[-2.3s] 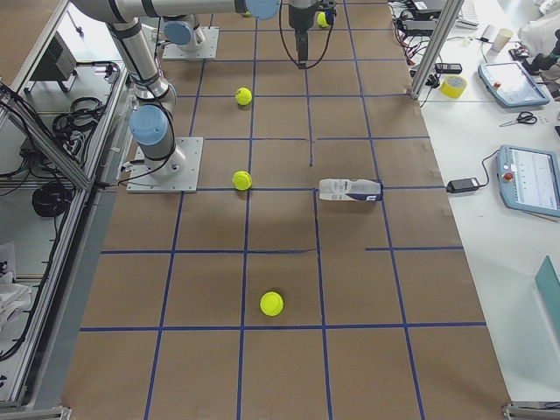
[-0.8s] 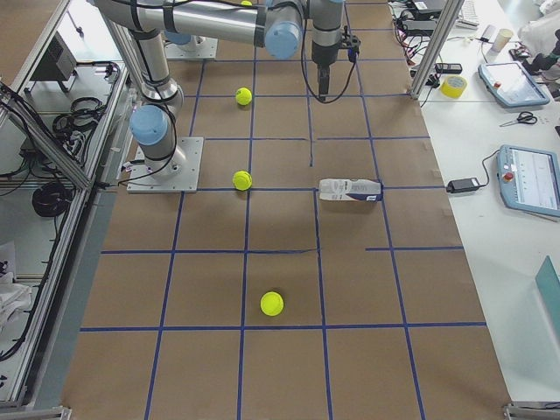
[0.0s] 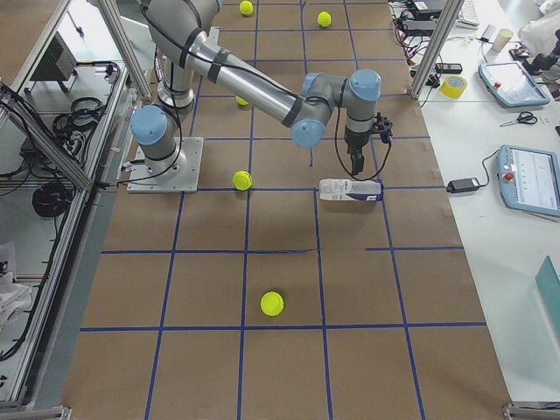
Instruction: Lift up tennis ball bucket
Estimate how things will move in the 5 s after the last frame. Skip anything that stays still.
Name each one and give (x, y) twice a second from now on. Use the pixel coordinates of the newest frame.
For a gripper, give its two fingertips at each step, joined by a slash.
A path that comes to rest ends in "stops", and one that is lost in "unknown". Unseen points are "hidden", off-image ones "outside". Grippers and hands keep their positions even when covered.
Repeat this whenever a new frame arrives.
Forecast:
clear tennis ball can with white label: (350, 190) (350, 190) (350, 190) (350, 190) (350, 190) (350, 180) (349, 162) (342, 118) (332, 89) (323, 79) (315, 75)
robot's right gripper: (352, 163)/(356, 183) (354, 177)/(358, 197) (349, 180)/(353, 201) (346, 182)/(350, 203) (345, 184)/(349, 203) (346, 183)/(349, 196) (345, 147)/(352, 159) (335, 111)/(348, 118) (325, 87)/(340, 88) (311, 77)/(325, 75) (304, 77)/(317, 74)

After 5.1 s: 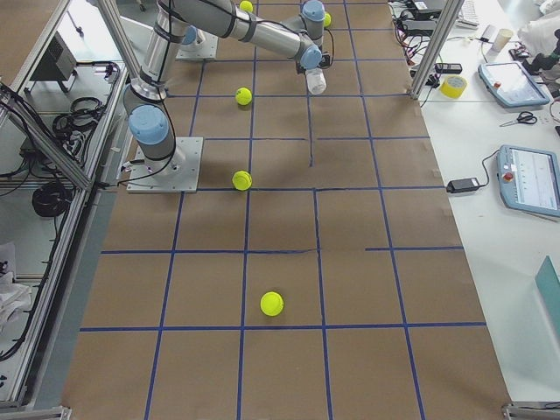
robot's left gripper: outside outside outside outside (303, 1)/(304, 8) (307, 28)/(309, 32) (306, 43)/(309, 45) (304, 50)/(307, 51) (300, 56)/(303, 57) (300, 58)/(303, 59) (308, 56)/(309, 56)
robot's right gripper: (304, 77)/(316, 74) (300, 79)/(317, 74) (303, 68)/(324, 66) (304, 61)/(328, 64) (309, 53)/(331, 62) (299, 49)/(315, 62) (299, 47)/(308, 63) stops

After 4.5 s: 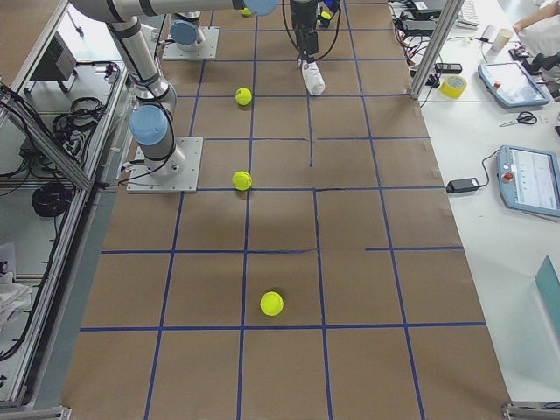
clear tennis ball can with white label: (311, 74) (319, 68) (325, 62) (325, 57) stops
robot's left gripper: (300, 59)/(303, 59) (309, 55)/(310, 55) (322, 39)/(323, 39) (327, 29)/(327, 29) (323, 33)/(323, 33) (321, 31)/(321, 31) (320, 34)/(320, 34) (321, 33)/(321, 37) (325, 25)/(325, 35) (324, 5)/(324, 14) outside

